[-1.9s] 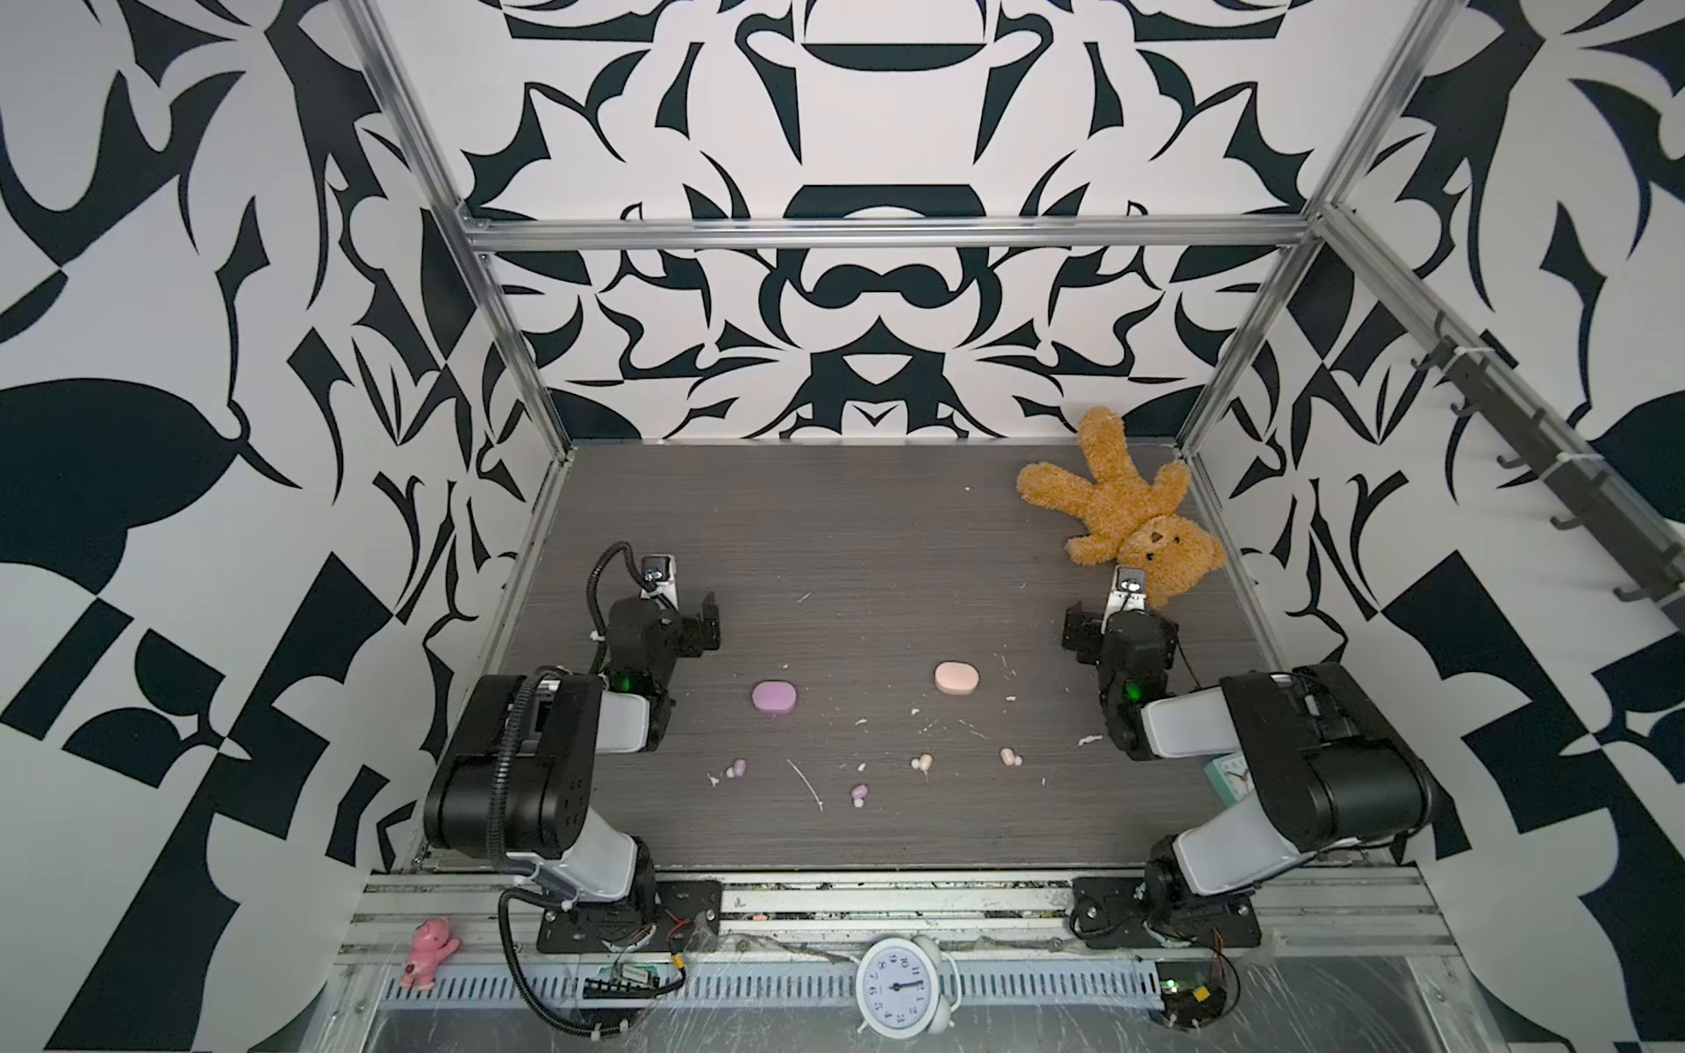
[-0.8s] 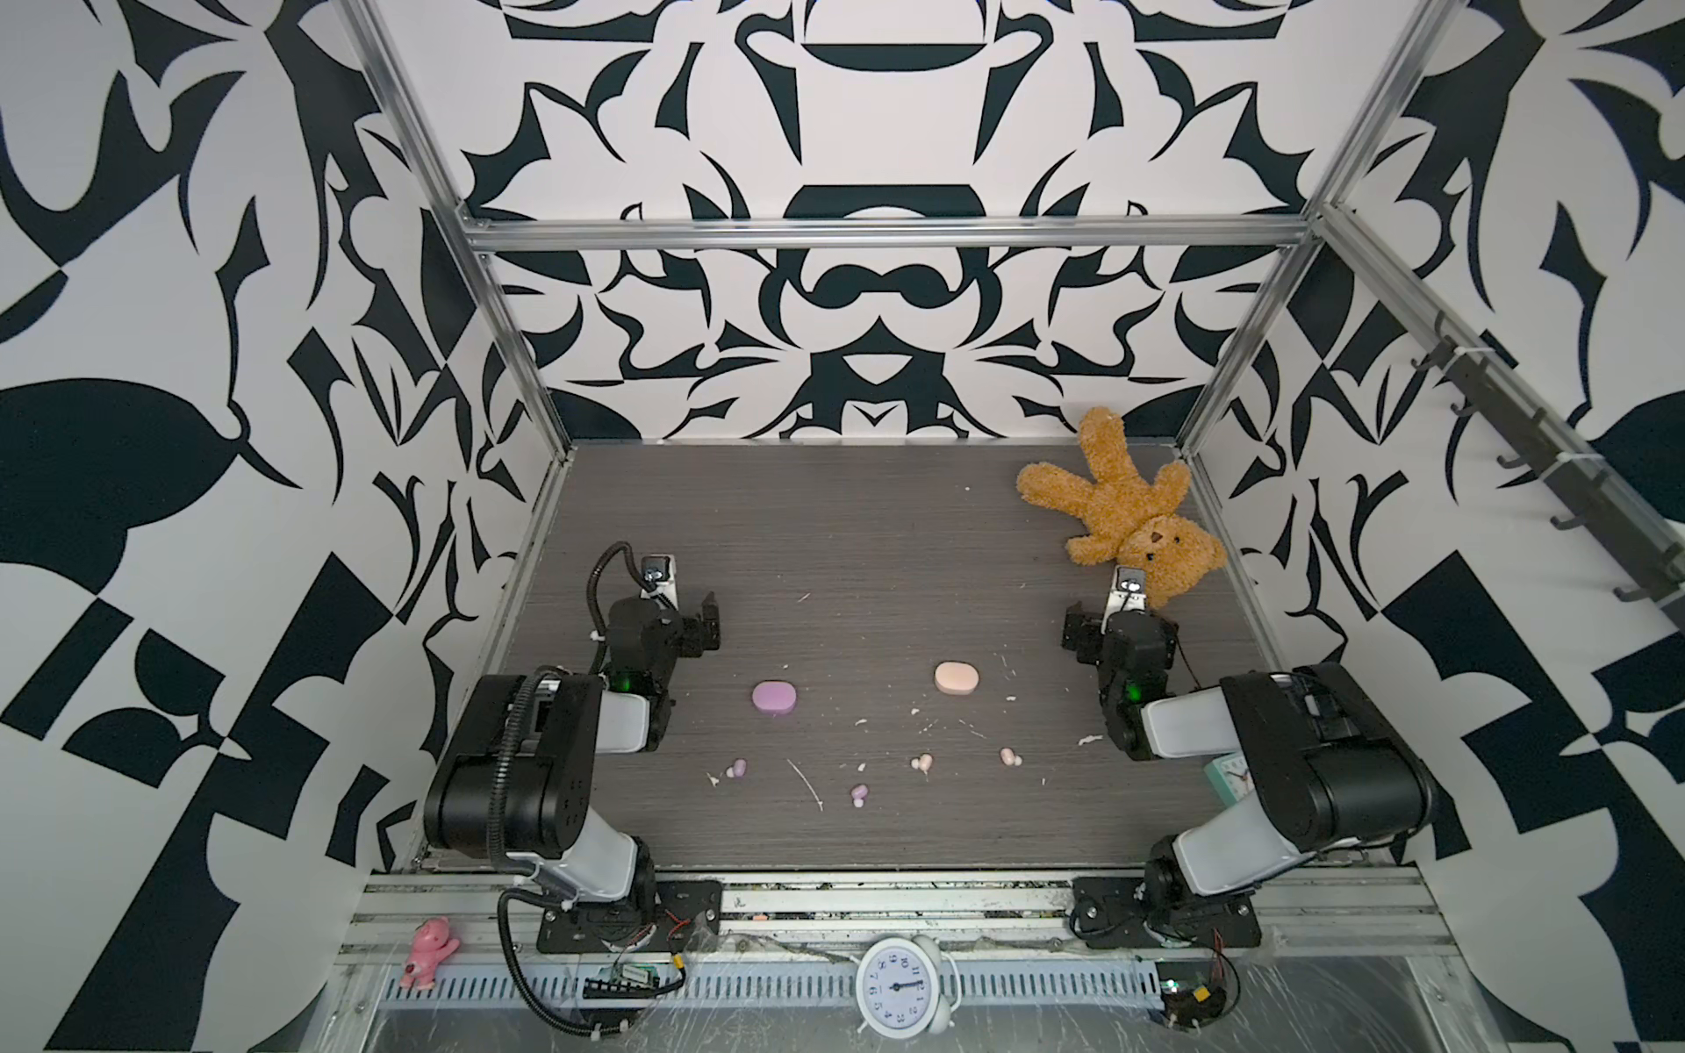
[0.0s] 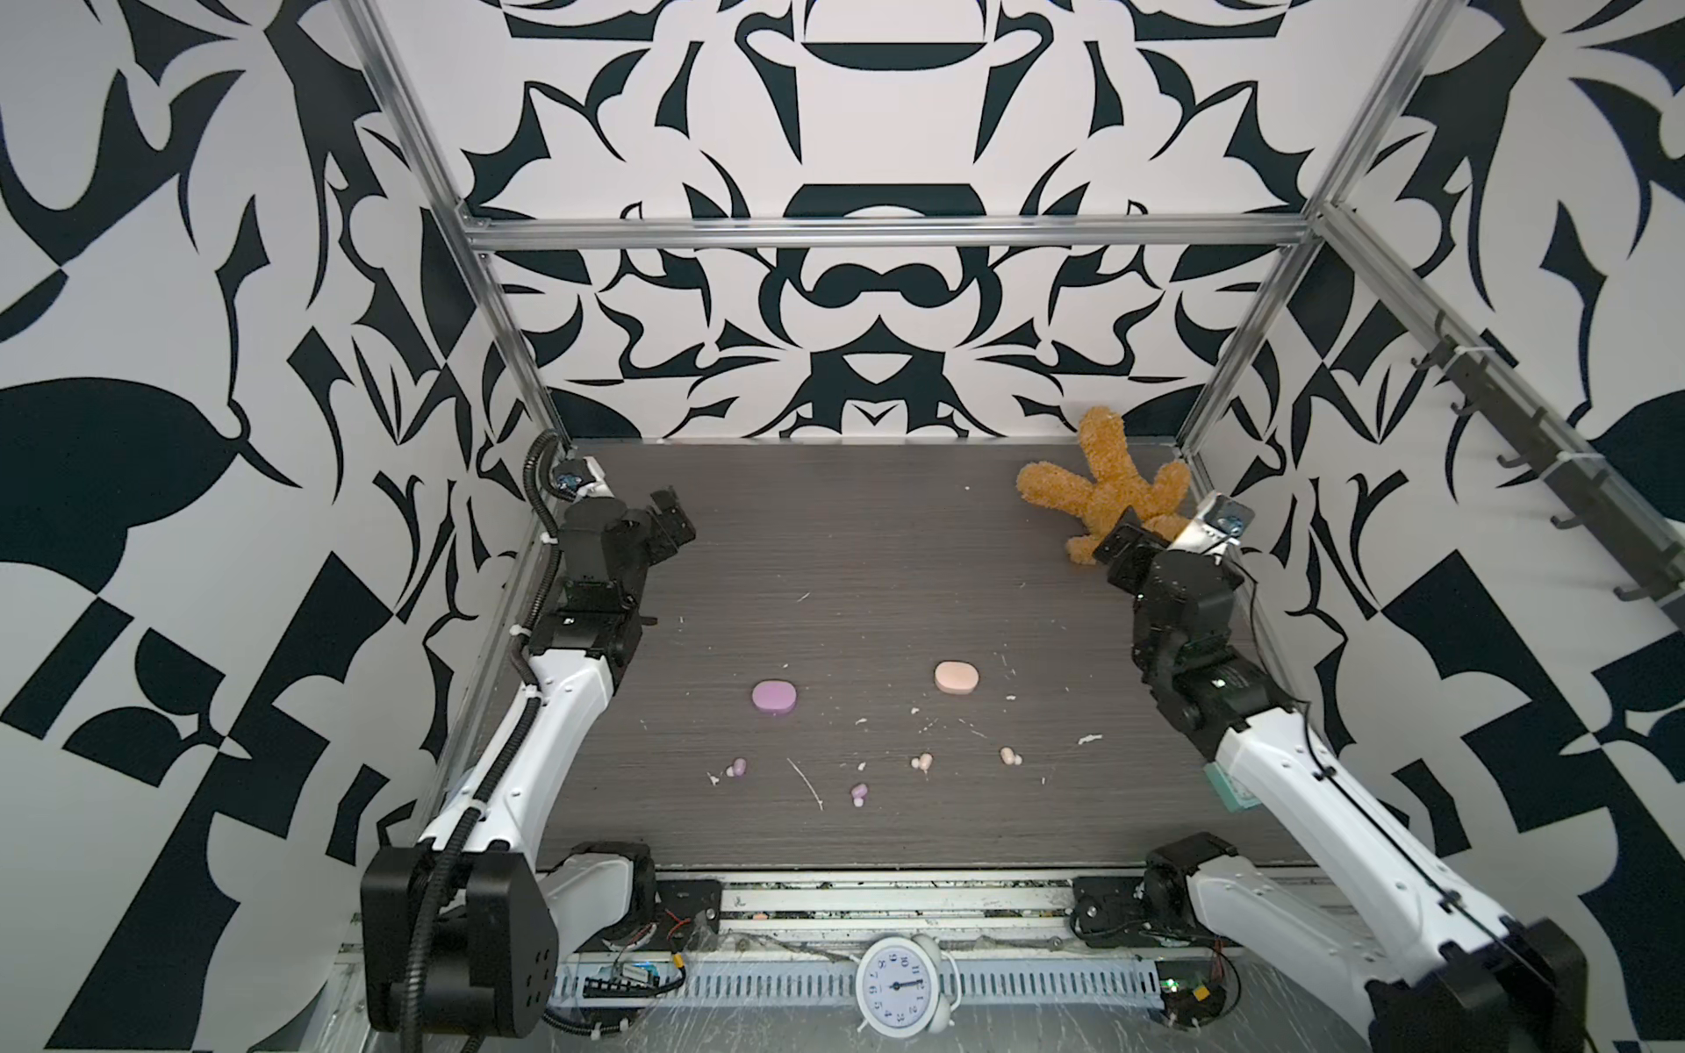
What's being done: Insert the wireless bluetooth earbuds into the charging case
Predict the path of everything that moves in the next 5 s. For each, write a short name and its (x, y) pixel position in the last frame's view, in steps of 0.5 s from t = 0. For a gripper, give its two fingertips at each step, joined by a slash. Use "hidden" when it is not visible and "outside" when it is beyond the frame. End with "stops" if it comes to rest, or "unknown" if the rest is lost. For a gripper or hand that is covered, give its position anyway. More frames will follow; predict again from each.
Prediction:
robot's left gripper: (604, 522)/(668, 491) (641, 617)/(697, 576) (661, 671)/(727, 644) (661, 671)/(727, 643) (662, 672)/(728, 644) (662, 672)/(729, 644) (663, 673)/(729, 645) (665, 673)/(731, 645) (665, 673)/(731, 645) (665, 674)/(731, 646) (700, 660)/(765, 647)
robot's right gripper: (1125, 512)/(1197, 549) (1047, 592)/(1118, 616) (969, 649)/(1040, 668) (936, 658)/(1004, 670) (927, 666)/(990, 674) (930, 668)/(982, 674) (927, 669)/(983, 674) (932, 674)/(982, 679) (935, 677)/(980, 682) (937, 677)/(977, 681) (933, 665)/(973, 669)

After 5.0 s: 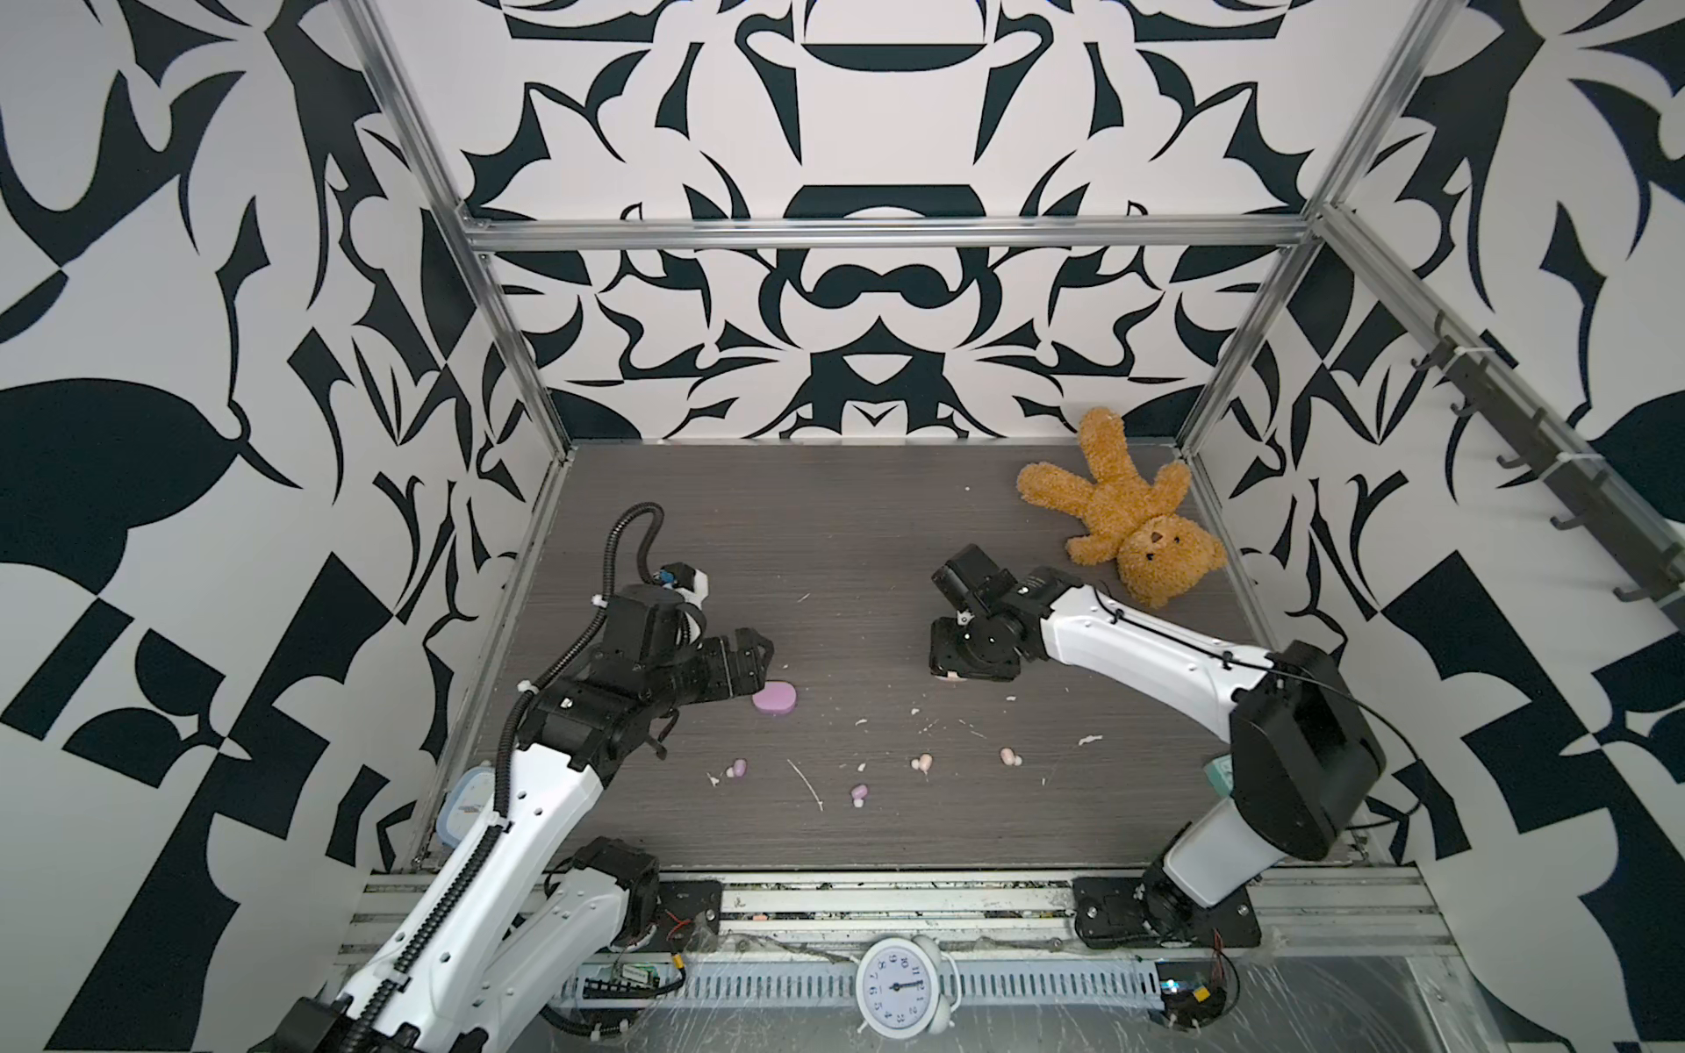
peach charging case: (953, 663) (937, 647) (900, 672) (890, 682) (887, 679) (884, 679) (882, 679) (881, 679) (880, 679) (878, 680) (863, 685)
robot's left gripper: (706, 657)/(771, 648) (777, 606)/(833, 654) (832, 615)/(869, 685) (855, 643)/(882, 715) (865, 653)/(884, 708) (865, 653)/(881, 702) (861, 654)/(876, 697) stops
robot's right gripper: (932, 664)/(972, 668) (922, 648)/(957, 648) (886, 675)/(917, 669) (870, 685)/(899, 675) (860, 685)/(888, 675) (859, 684)/(888, 674) (858, 684)/(887, 675) (856, 682)/(883, 672) (856, 682)/(884, 672) (855, 681)/(889, 670) (881, 688)/(923, 656)

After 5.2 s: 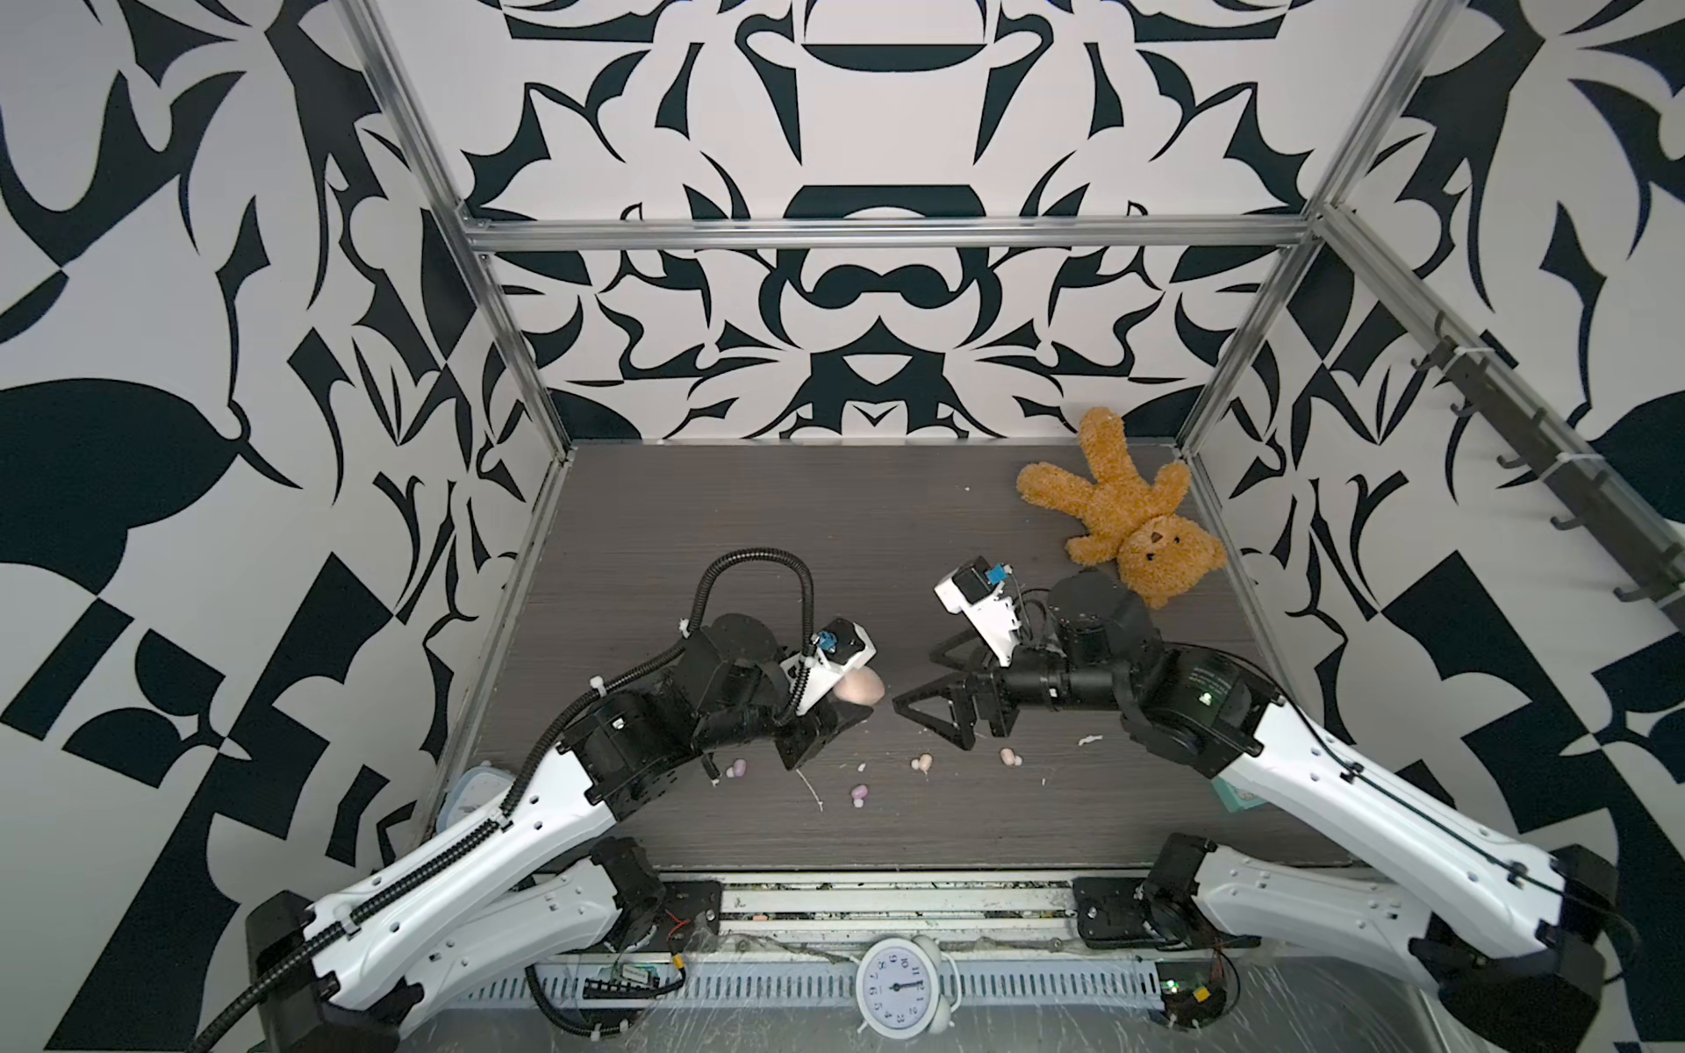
peach charging case: (858, 687) (862, 723) (866, 758) (869, 758) (866, 757) (866, 753) (869, 753) (872, 753) (877, 738) (883, 702) (916, 634)
robot's left gripper: (852, 680)/(868, 712) (864, 749)/(873, 781) (869, 759)/(876, 791) (869, 759)/(876, 790) (868, 761)/(875, 793) (868, 758)/(875, 788) (869, 770)/(874, 800) (872, 773)/(877, 804) (872, 774)/(877, 804) (857, 730)/(878, 804) (767, 636)/(829, 688)
robot's right gripper: (895, 704)/(927, 659) (891, 755)/(908, 699) (883, 766)/(900, 711) (884, 778)/(900, 721) (883, 775)/(900, 719) (883, 769)/(901, 716) (889, 738)/(914, 689) (887, 735)/(900, 705) (880, 740)/(883, 733) (894, 704)/(897, 699) (931, 618)/(935, 614)

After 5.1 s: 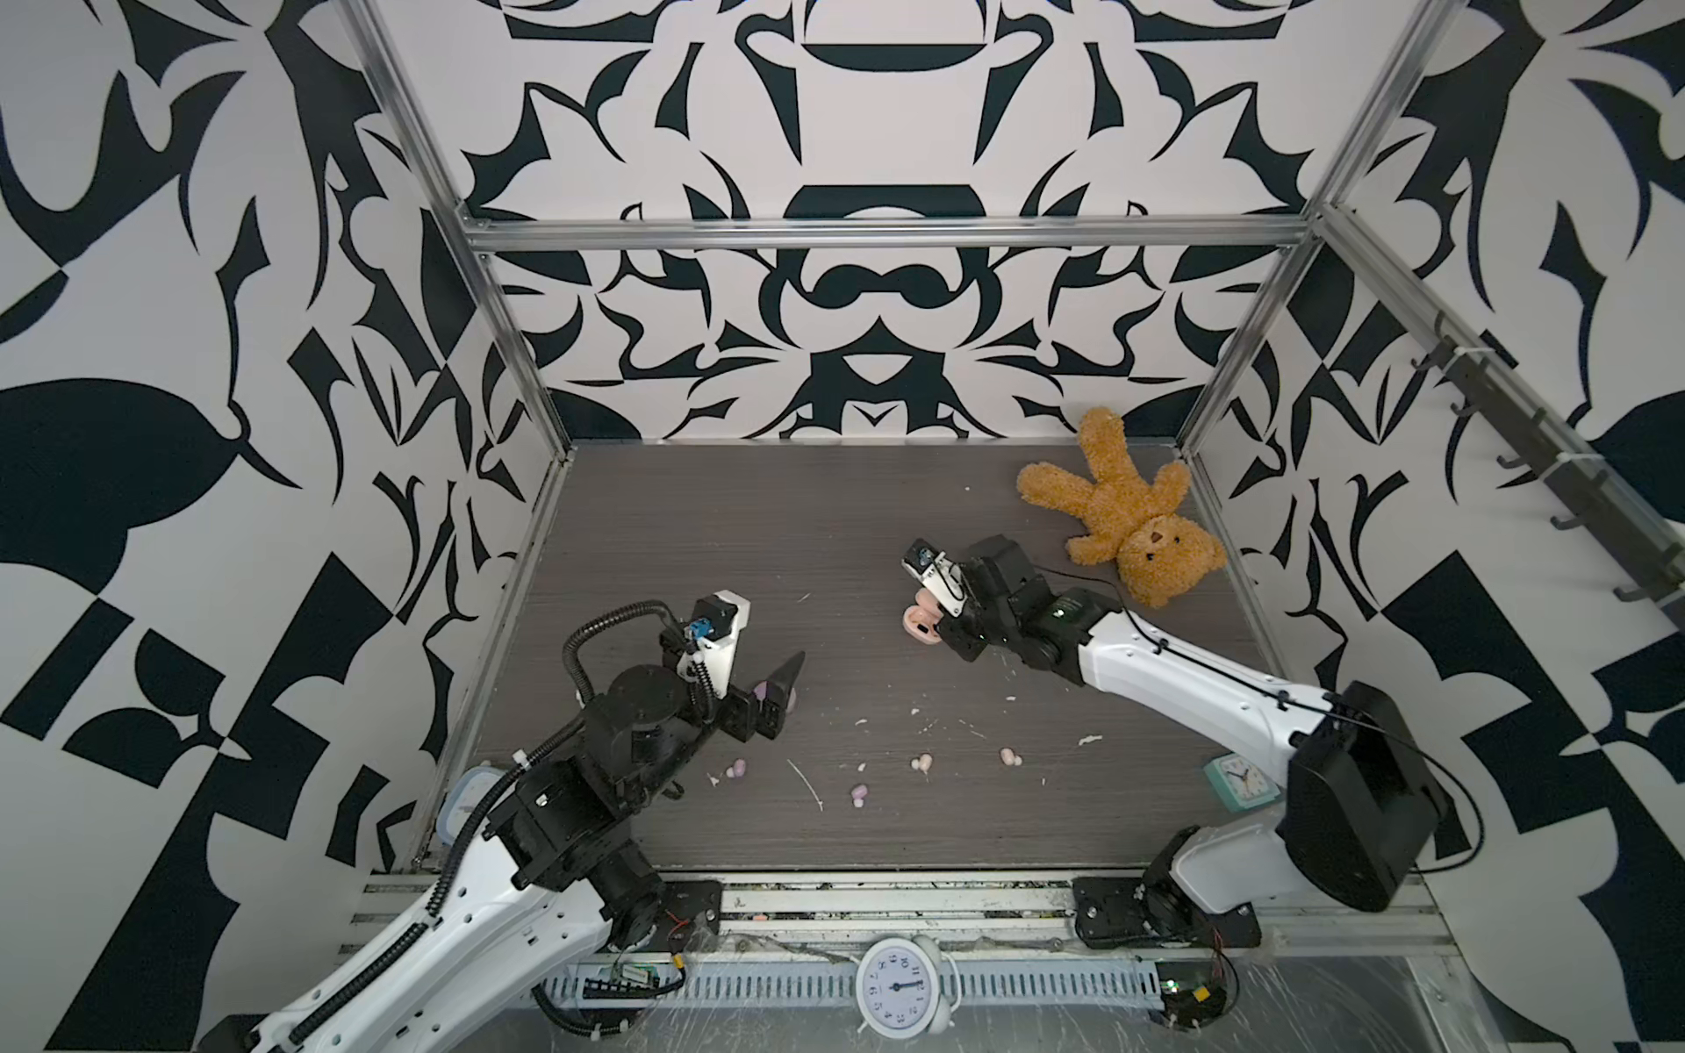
robot's left gripper: (729, 617)/(801, 655) (663, 606)/(746, 620) (663, 605)/(746, 620) (672, 606)/(753, 623) (674, 606)/(754, 624) (674, 606)/(755, 624) (674, 606)/(755, 624) (675, 606)/(756, 624) (674, 606)/(755, 624) (674, 606)/(755, 624) (688, 608)/(767, 631)
robot's right gripper: (938, 608)/(941, 603) (924, 605)/(925, 600) (919, 606)/(920, 601) (919, 612)/(920, 607) (919, 611)/(920, 606) (918, 612)/(919, 607) (917, 614)/(917, 609) (916, 619)/(917, 614) (915, 621)/(917, 607) (913, 619)/(917, 597) (903, 600)/(929, 543)

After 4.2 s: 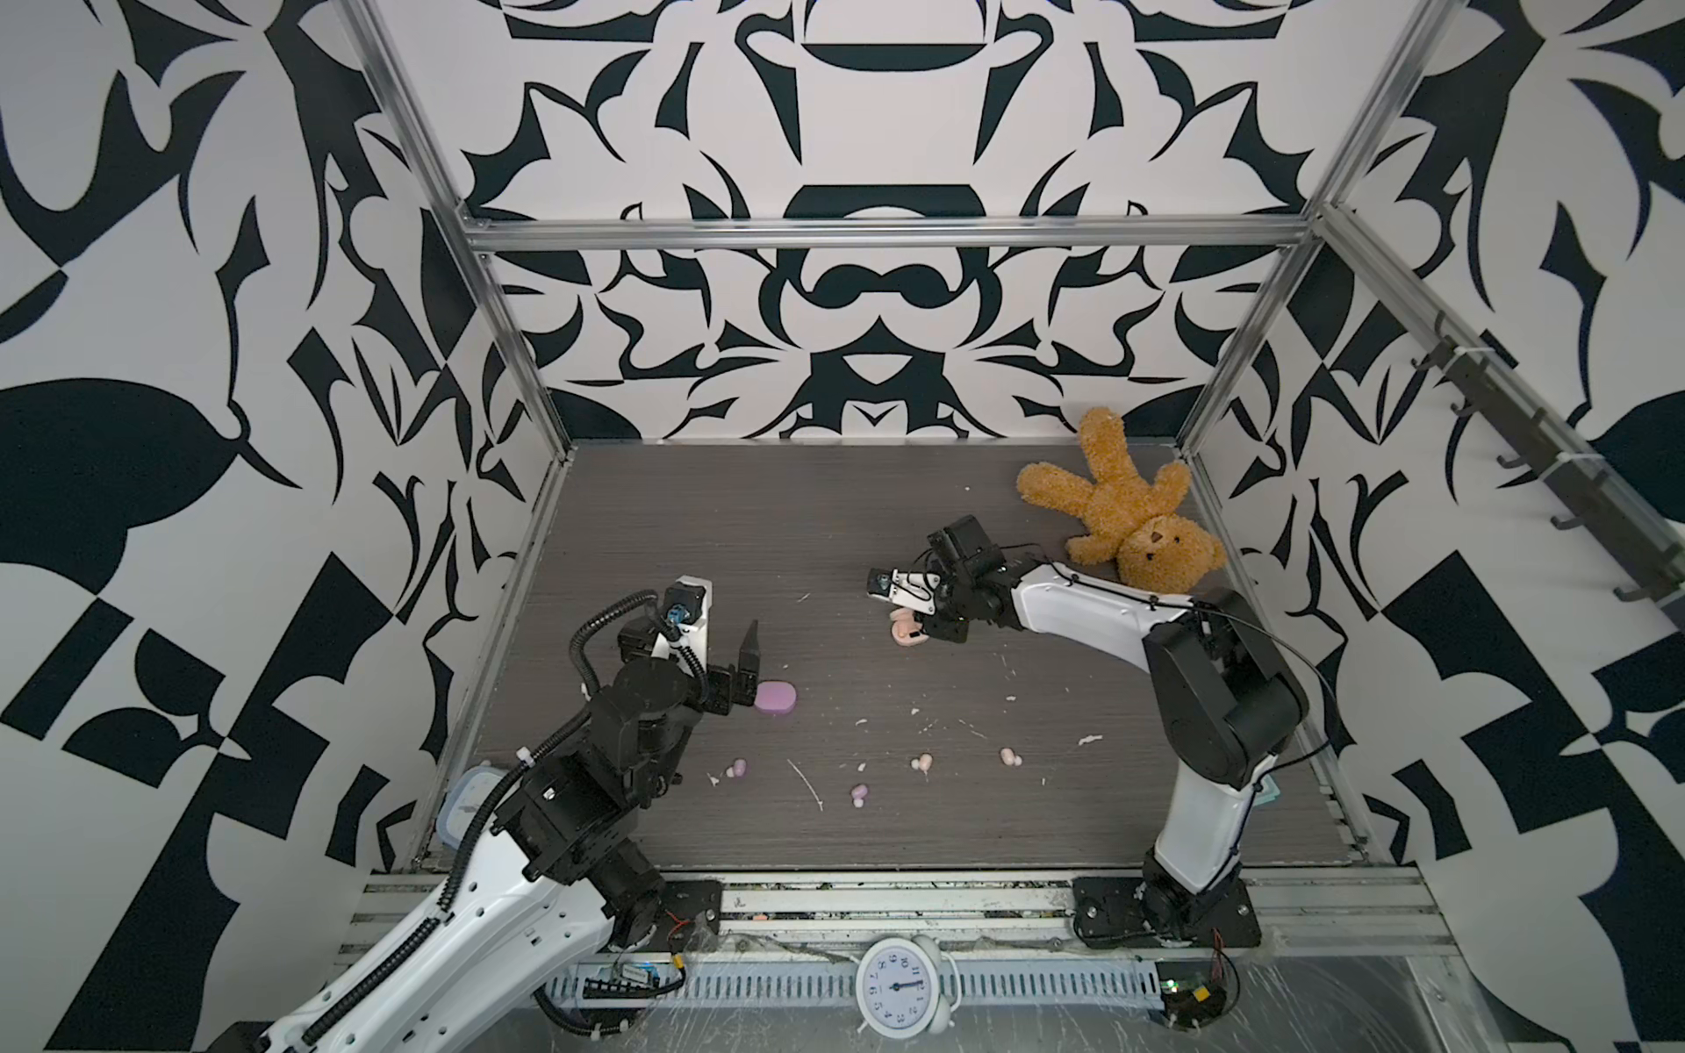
robot's left gripper: (674, 606)/(755, 624) (674, 606)/(755, 624) (709, 614)/(784, 642) (777, 624)/(842, 661) (783, 665)/(844, 705) (750, 660)/(816, 695) stops
robot's right gripper: (914, 617)/(917, 601) (912, 610)/(918, 583) (906, 573)/(952, 521) (961, 654)/(1026, 644) (994, 765)/(1041, 760) (994, 781)/(1024, 775) (995, 768)/(1018, 763) stops

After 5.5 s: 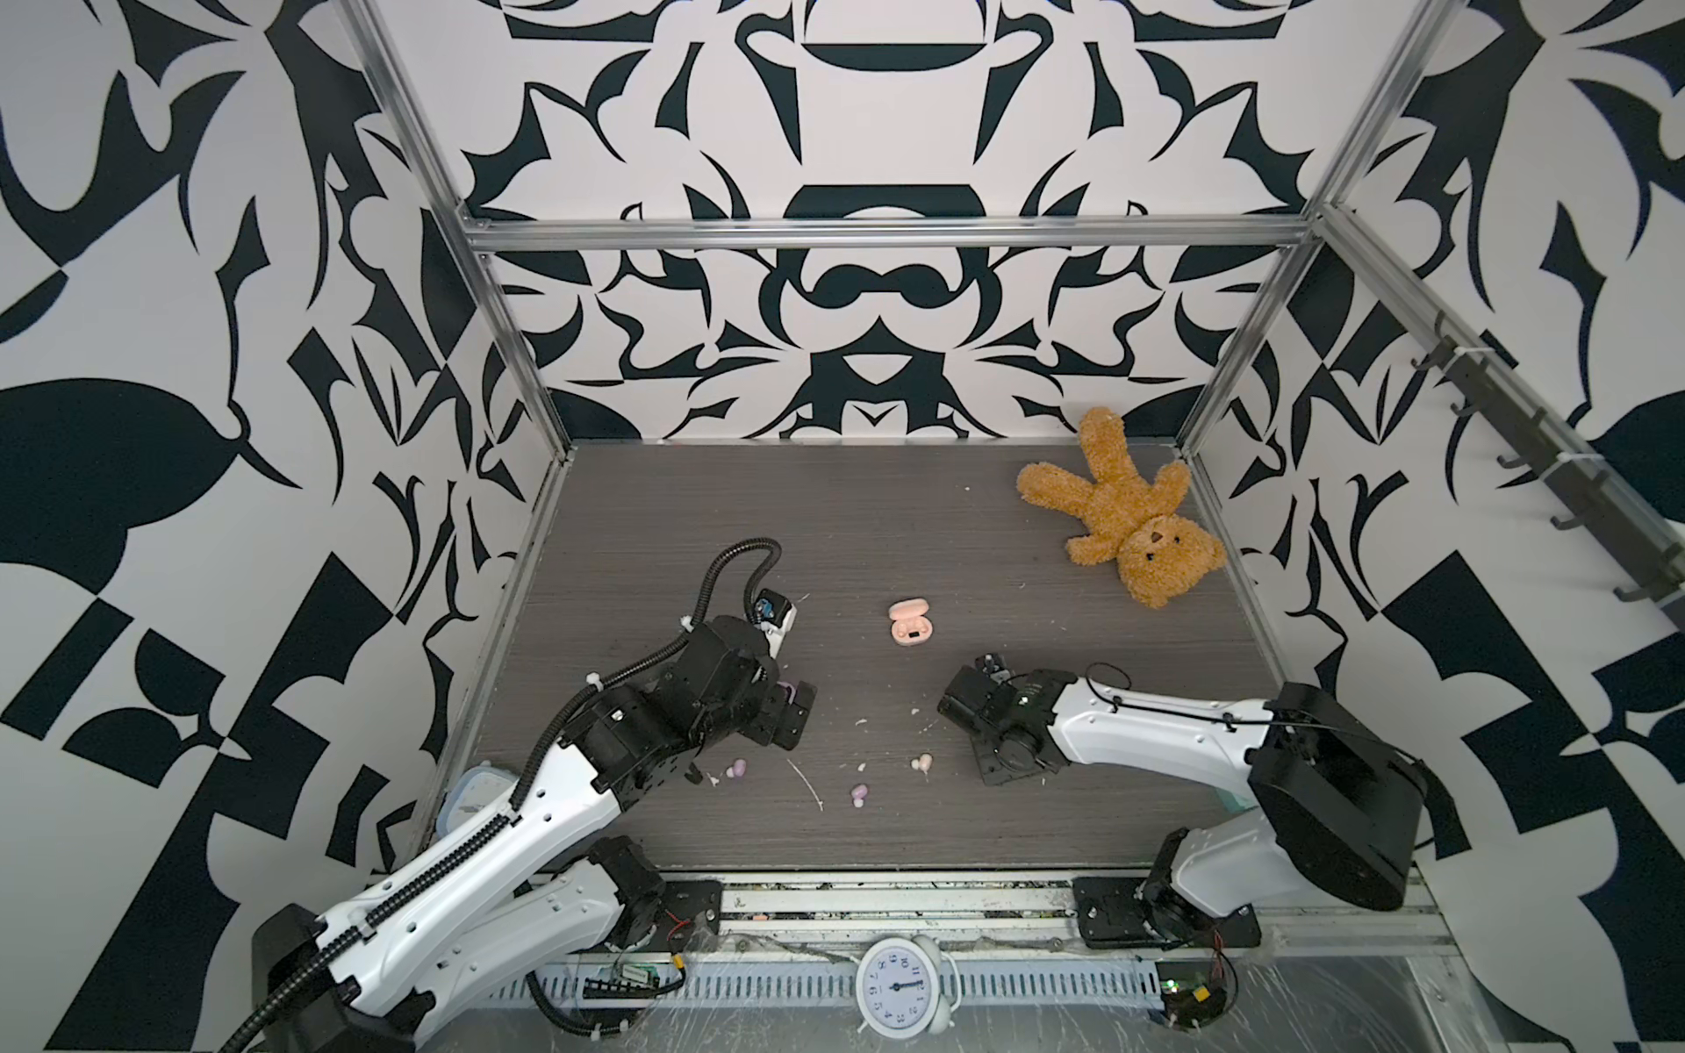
robot's right gripper: (1007, 758)/(1021, 755) (1012, 760)/(1025, 756) (987, 734)/(999, 730) (934, 657)/(943, 654) (911, 632)/(920, 628) (913, 629)/(922, 625) (914, 625)/(922, 621) (914, 626)/(922, 621) (910, 627)/(927, 619) (913, 642)/(942, 634) (936, 740)/(971, 744)

